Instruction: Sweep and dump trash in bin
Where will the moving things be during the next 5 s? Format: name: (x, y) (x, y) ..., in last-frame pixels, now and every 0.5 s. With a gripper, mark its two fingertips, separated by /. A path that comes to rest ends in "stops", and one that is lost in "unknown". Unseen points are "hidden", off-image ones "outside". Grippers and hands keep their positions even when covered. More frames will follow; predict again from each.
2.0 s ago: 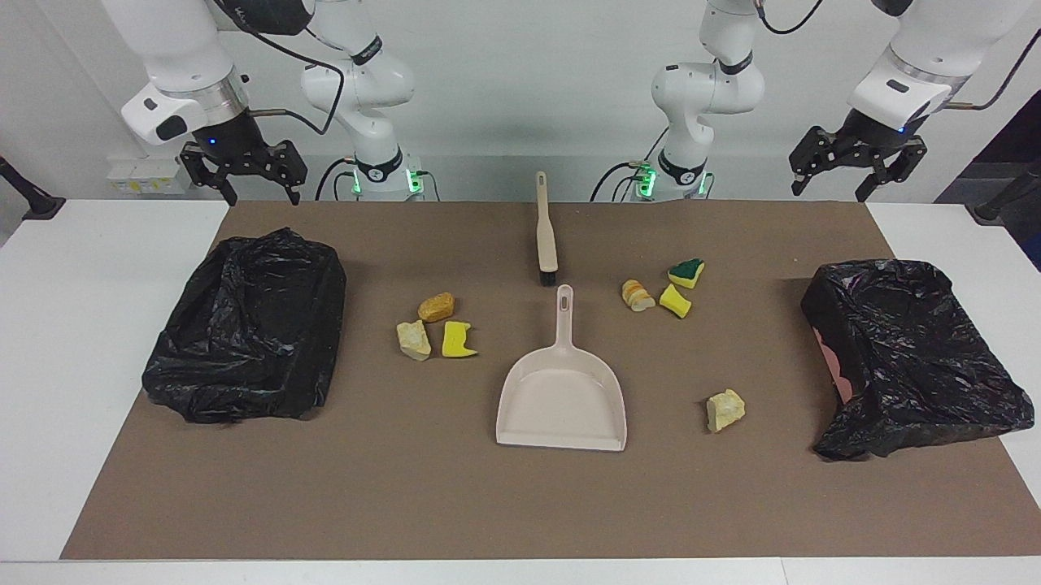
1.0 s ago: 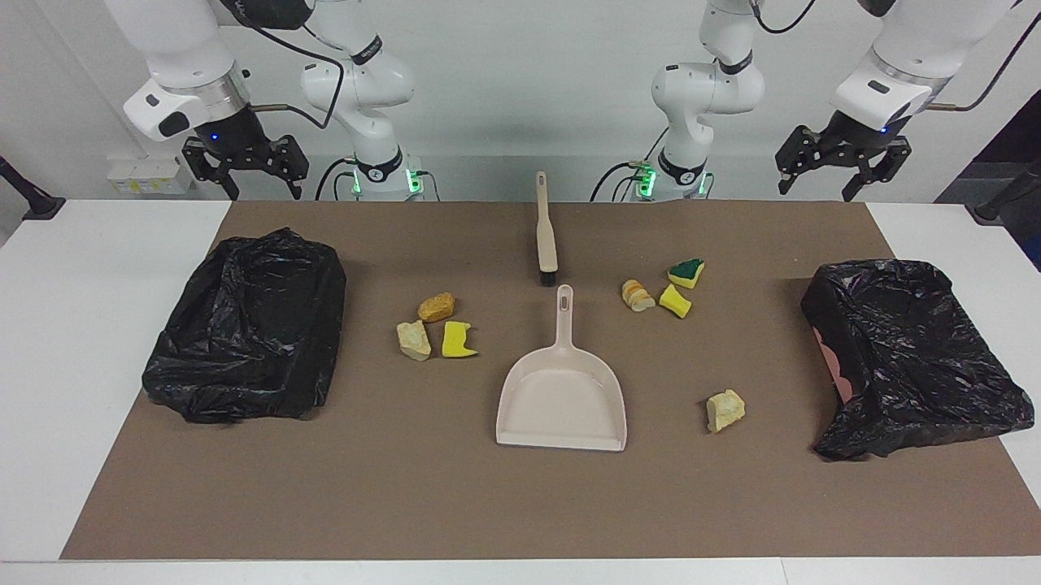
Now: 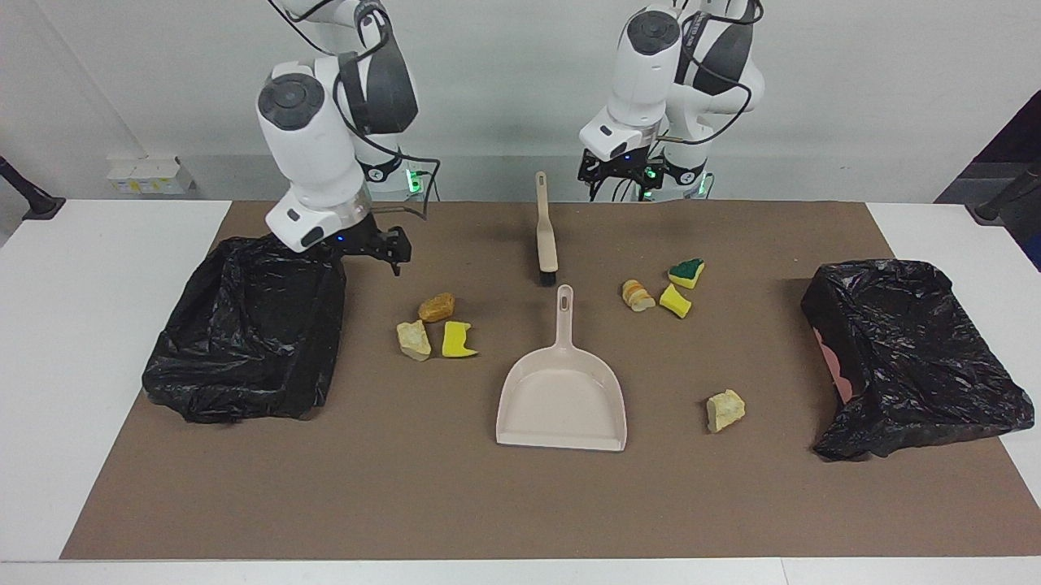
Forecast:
beige dustpan: (561, 390) (561, 390) (561, 390) (561, 390) (564, 390) (575, 382) (578, 345) (564, 311) (560, 299) (558, 292) (555, 288)
beige hand brush: (545, 234) (545, 234) hidden hidden hidden (641, 262) (723, 333) (759, 393) (748, 393) (696, 361) (634, 309)
pale croissant chunk: (725, 409) (725, 409) (725, 409) (725, 409) (725, 409) (725, 409) (725, 409) (725, 409) (706, 394) (666, 362) (629, 328)
robot's left gripper: (594, 194)/(639, 199) (542, 199)/(581, 202) (528, 200)/(564, 203) (537, 206)/(550, 206) (559, 200)/(569, 201) (646, 219)/(658, 221) (736, 290)/(749, 294) (780, 354)/(793, 360) (783, 361)/(796, 367) (729, 326)/(739, 334) (658, 267)/(668, 274)
robot's right gripper: (342, 272)/(395, 272) (442, 310)/(490, 313) (517, 324)/(563, 326) (542, 328)/(587, 326) (552, 330)/(578, 329) (556, 327)/(571, 325) (519, 296)/(530, 285) (501, 291)/(506, 279) (513, 277)/(516, 265) (507, 273)/(511, 261) (502, 272)/(505, 260)

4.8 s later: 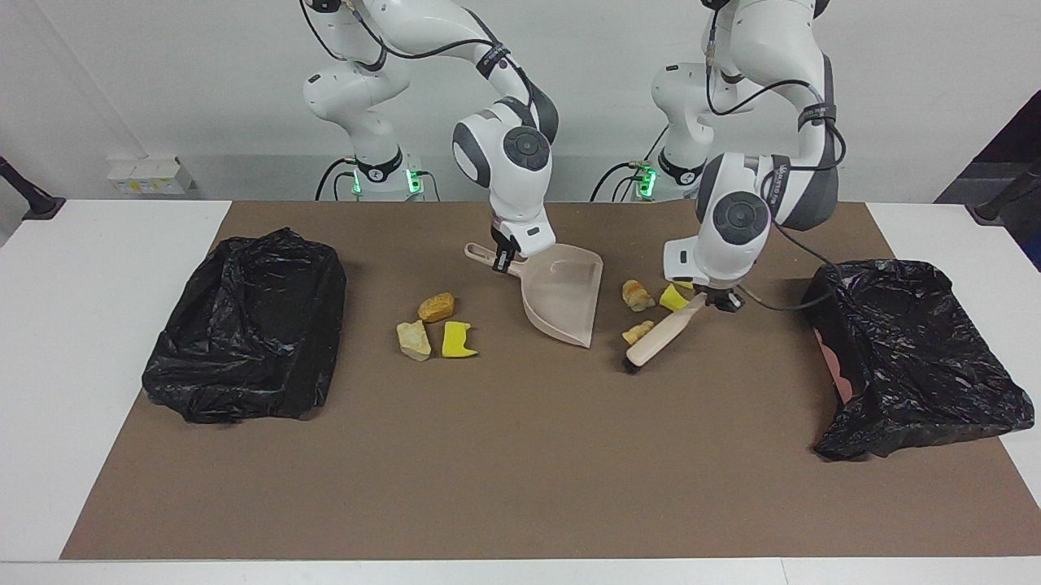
beige hand brush: (667, 332) (596, 283) (669, 294) (666, 301) (647, 299) (610, 272) (664, 259) (715, 253) (710, 261) (651, 275) (616, 268)
pale croissant chunk: (639, 333) (618, 322) (618, 322) (618, 322) (607, 318) (570, 307) (569, 305) (574, 304) (576, 304) (576, 304) (562, 301)
striped croissant piece: (638, 296) (638, 296) (638, 296) (634, 295) (622, 288) (586, 269) (557, 266) stops
small yellow sponge piece: (675, 301) (675, 301) (675, 301) (664, 293) (646, 283) (610, 271) (588, 273) (591, 271) (592, 271) (592, 271) (584, 264)
green and yellow sponge piece: (686, 273) (686, 273) (686, 273) (686, 273) (686, 273) (686, 273) (686, 273) (686, 273) (675, 277) (629, 289) (594, 286)
robot's left gripper: (698, 294)/(708, 302) (624, 244)/(633, 251) (673, 245)/(685, 248) (685, 268)/(697, 268) (642, 256)/(653, 257) (596, 232)/(607, 234) (648, 212)/(659, 212) (693, 213)/(703, 209) (688, 225)/(698, 221) (631, 242)/(641, 240) (591, 234)/(602, 234)

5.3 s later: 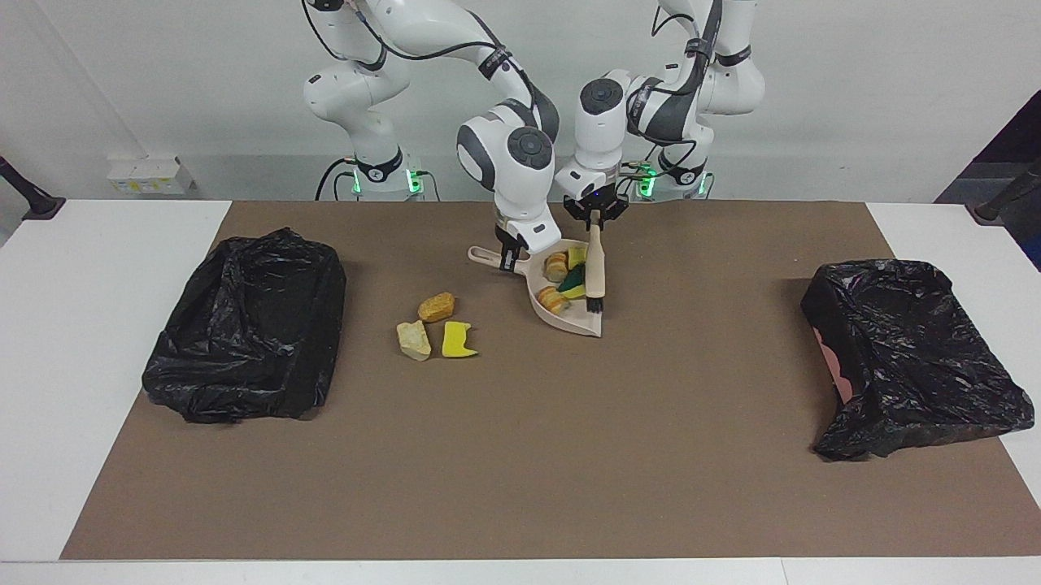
beige dustpan: (560, 283) (560, 283) (511, 284) (385, 272) (256, 269) (215, 268) (210, 260) (216, 231) (316, 233) (431, 270) (537, 320)
beige hand brush: (595, 262) (626, 260) (622, 251) (596, 234) (575, 219) stops
pale croissant chunk: (551, 299) (551, 299) (500, 300) (368, 287) (241, 284) (221, 289) (283, 308) (273, 315) stops
striped croissant piece: (556, 267) (556, 267) (513, 264) (396, 251) (274, 249) (242, 254) (275, 267) (272, 276) stops
small yellow sponge piece: (577, 258) (579, 258) (540, 259) (426, 247) (305, 247) (274, 250) (305, 260) stops
green and yellow sponge piece: (573, 283) (577, 288) (530, 289) (406, 280) (281, 280) (256, 282) (301, 291) stops
robot's left gripper: (588, 229)/(599, 229) (611, 219)/(623, 218) (615, 213)/(627, 212) (581, 198)/(591, 198) (563, 188)/(573, 188) (557, 191)/(567, 191) (550, 192)/(574, 190) (560, 198)/(599, 201) (670, 222)/(719, 224) (763, 199)/(822, 205) (779, 202)/(842, 209)
robot's right gripper: (507, 271)/(510, 260) (507, 272)/(509, 260) (467, 270)/(472, 258) (324, 237)/(333, 225) (163, 229)/(175, 217) (146, 234)/(154, 221) (152, 236)/(156, 221) (129, 174)/(138, 160) (257, 173)/(272, 164) (405, 202)/(422, 199) (524, 258)/(540, 256)

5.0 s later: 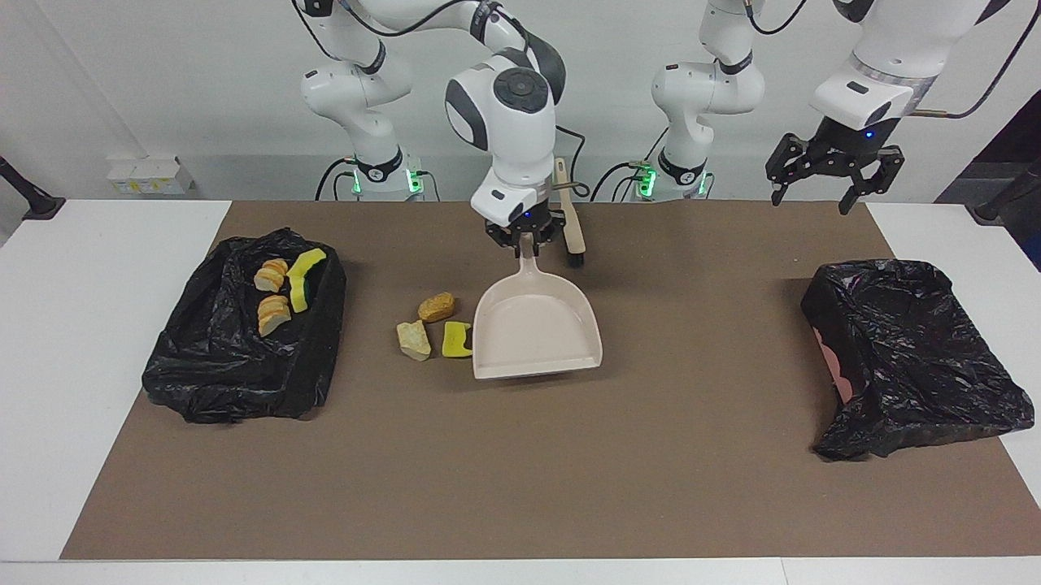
beige dustpan: (535, 318) (600, 367) (610, 382) (610, 382) (610, 382) (610, 382) (610, 382) (609, 382) (599, 382) (597, 373) (581, 351)
beige hand brush: (571, 219) hidden hidden hidden (571, 219) (571, 219) (571, 219) (571, 219) (575, 217) (521, 223) (441, 267)
robot's left gripper: (780, 202)/(842, 209) (786, 200)/(847, 208) (786, 199)/(847, 207) (780, 199)/(841, 207) (755, 224)/(815, 232) (657, 299)/(709, 304) (592, 327)/(638, 330) (584, 320)/(616, 323) (594, 322)/(610, 324) (623, 312)/(638, 318) (632, 308)/(642, 319)
robot's right gripper: (520, 256)/(536, 255) (581, 306)/(597, 305) (590, 319)/(605, 317) (581, 315)/(617, 310) (562, 236)/(606, 228) (554, 187)/(591, 178) (546, 189)/(581, 180) (553, 187)/(574, 182) (560, 182)/(570, 180) (506, 167)/(518, 167) (401, 236)/(414, 236)

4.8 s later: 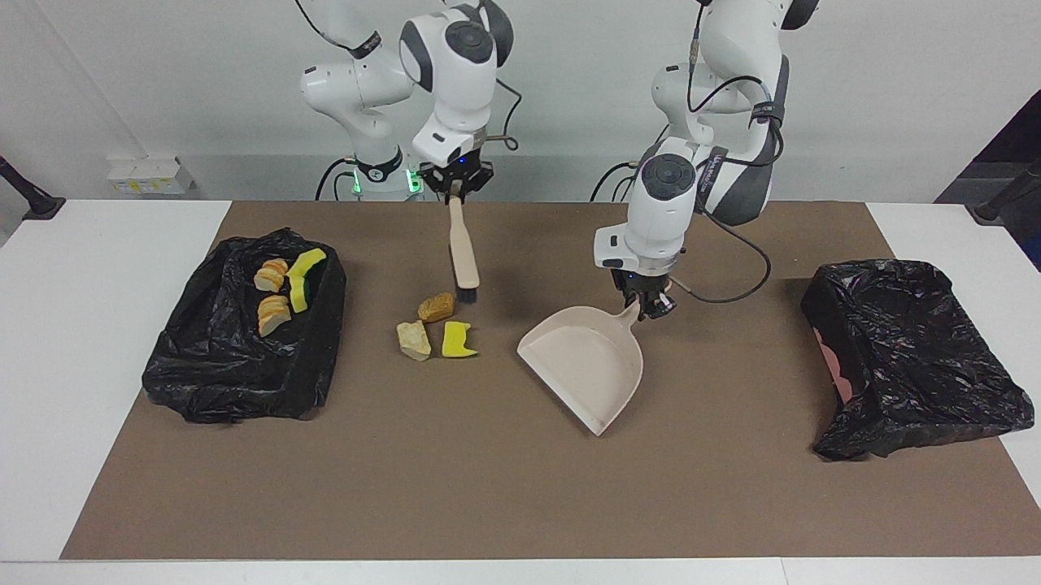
beige dustpan: (587, 359) (568, 335) (554, 319) (548, 308) (548, 303) (548, 301) (548, 297) (551, 296) (574, 299) (649, 311) (762, 304)
beige hand brush: (462, 247) (397, 310) (416, 322) (477, 312) (509, 289) (477, 274) (448, 278) (513, 266) (522, 254) (545, 227) (538, 233)
brown bread roll: (436, 307) (436, 307) (444, 302) (468, 298) (482, 297) (480, 297) (486, 296) (559, 276) (582, 280) (651, 289) (757, 280)
pale croissant chunk: (413, 340) (413, 340) (440, 335) (498, 325) (545, 318) (545, 315) (545, 311) (547, 312) (568, 317) (642, 327) (763, 319)
notched yellow sponge piece: (459, 340) (459, 340) (473, 335) (521, 325) (566, 317) (566, 314) (566, 310) (568, 309) (591, 315) (667, 327) (791, 319)
robot's left gripper: (630, 308)/(642, 319) (621, 299)/(629, 311) (603, 288)/(609, 300) (599, 281)/(604, 292) (603, 280)/(608, 291) (603, 281)/(607, 293) (604, 277)/(608, 288) (606, 276)/(609, 288) (627, 285)/(630, 297) (703, 293)/(707, 306) (822, 279)/(832, 291)
robot's right gripper: (445, 204)/(457, 204) (374, 270)/(387, 269) (387, 280)/(399, 279) (464, 276)/(476, 273) (505, 250)/(517, 247) (442, 226)/(454, 224) (439, 233)/(450, 232) (508, 224)/(519, 222) (505, 208)/(517, 207) (533, 187)/(544, 187) (528, 196)/(539, 195)

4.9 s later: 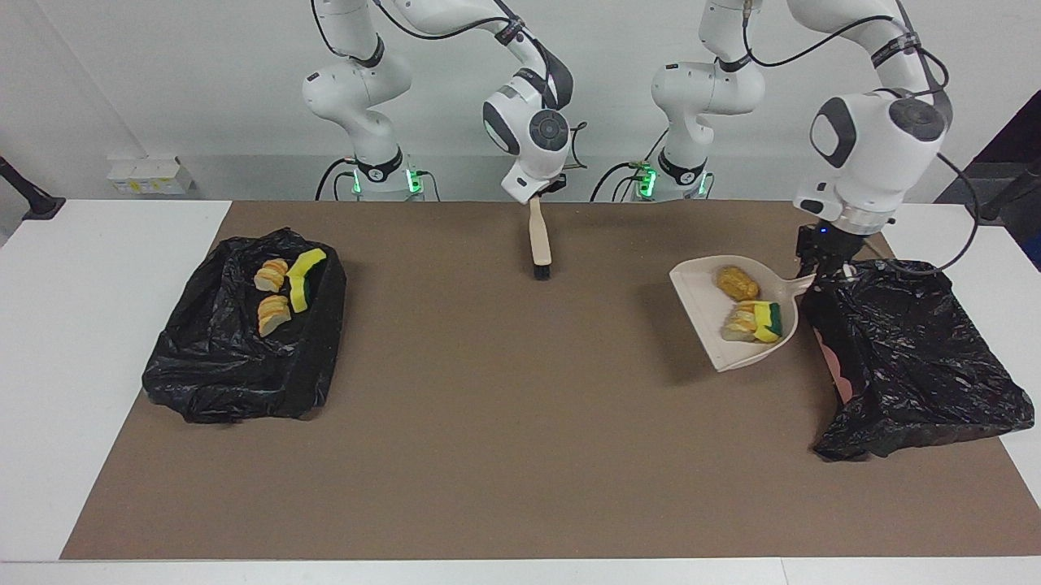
beige dustpan: (740, 305) (861, 296) (938, 302) (959, 299) (986, 285) (980, 280) (843, 316) (716, 349) (621, 371) (568, 381) (551, 389)
brown bread roll: (737, 283) (849, 270) (927, 276) (911, 279) (866, 300) stops
pale croissant chunk: (740, 322) (867, 307) (942, 313) (937, 318) (890, 320) stops
notched yellow sponge piece: (768, 322) (896, 304) (974, 312) (971, 317) (918, 346) (919, 360) stops
robot's left gripper: (800, 282)/(808, 294) (923, 259)/(937, 270) (1014, 260)/(1028, 273) outside outside outside (922, 258)/(937, 272) (746, 285)/(763, 293) (608, 316)/(624, 319) (557, 319)/(573, 319) (536, 329)/(552, 329)
robot's right gripper: (528, 195)/(538, 195) (528, 199)/(539, 199) (521, 204)/(547, 203) (520, 231)/(558, 230) (454, 284)/(498, 287) (341, 282)/(393, 285) (242, 219)/(301, 219) (242, 209)/(300, 209) (239, 182)/(298, 181) stops

